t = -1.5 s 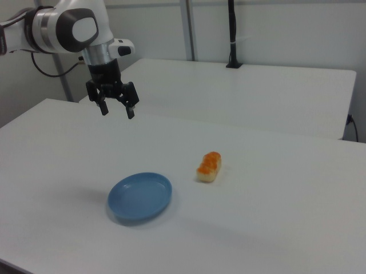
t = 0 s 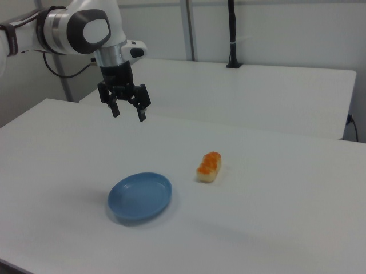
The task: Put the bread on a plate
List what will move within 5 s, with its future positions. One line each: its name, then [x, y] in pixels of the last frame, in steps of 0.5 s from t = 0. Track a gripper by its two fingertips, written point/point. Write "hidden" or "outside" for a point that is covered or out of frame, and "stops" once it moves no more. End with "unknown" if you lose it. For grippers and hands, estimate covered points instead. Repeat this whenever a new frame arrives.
orange-topped bread roll: [209, 167] [209, 167] [209, 167] [209, 167] [204, 166] [194, 165] [181, 168] [159, 179] [138, 191] [133, 194] [133, 194]
gripper: [145, 121]/[121, 117] [163, 120]/[139, 117] [195, 144]/[172, 141] [218, 163]/[195, 159] [228, 175]/[207, 170] [221, 161]/[212, 160] [181, 164]/[175, 163] [148, 182]/[140, 182] [154, 184]/[131, 183] [159, 148]/[136, 145] [146, 118]/[123, 114]

